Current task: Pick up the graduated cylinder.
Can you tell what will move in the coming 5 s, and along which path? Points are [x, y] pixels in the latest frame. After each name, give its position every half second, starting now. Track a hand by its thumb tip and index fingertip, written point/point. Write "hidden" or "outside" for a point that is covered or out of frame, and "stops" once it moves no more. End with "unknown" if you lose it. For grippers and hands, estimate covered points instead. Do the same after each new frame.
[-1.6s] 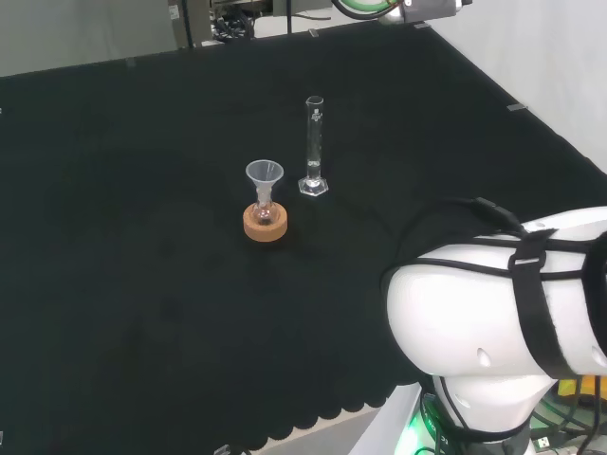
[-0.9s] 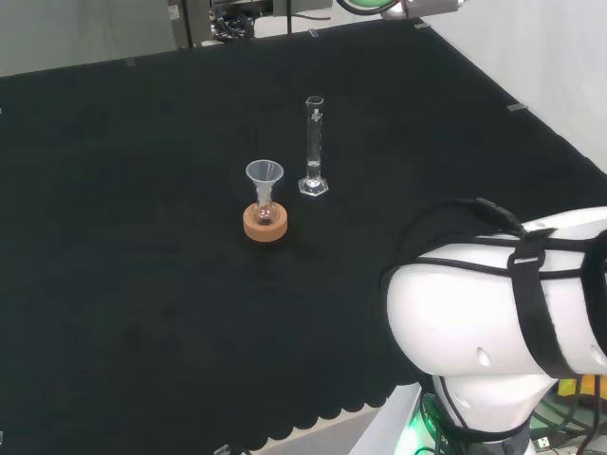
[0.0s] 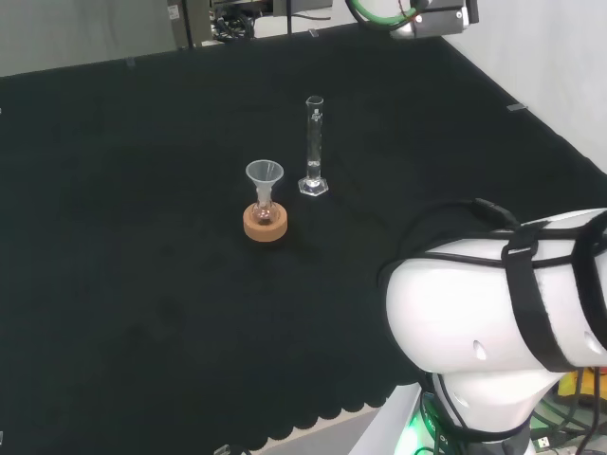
white and black robot hand: outside outside [335, 36]/[357, 14] [331, 76]/[347, 45] [336, 87]/[348, 53] [329, 94]/[342, 57] [317, 123]/[328, 84] [316, 139]/[325, 99] [316, 156]/[323, 114] [315, 159]/[319, 118] [312, 155]/[314, 117]

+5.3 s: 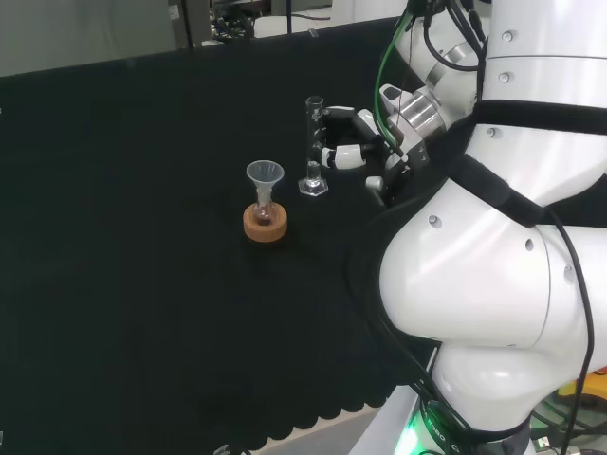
glass graduated cylinder: [314, 147] [314, 147] [314, 147] [314, 147] [314, 147] [314, 147] [314, 147] [315, 146] [317, 145] [318, 137] [326, 129]
white and black robot hand: [310, 155]/[312, 117] [308, 155]/[310, 116] [308, 155]/[309, 117] [305, 156]/[304, 120] [305, 156]/[304, 123] [305, 155]/[303, 126] [305, 152]/[303, 127] [304, 150]/[303, 130] [304, 147]/[306, 129] [305, 140]/[307, 122] [312, 134]/[312, 115]

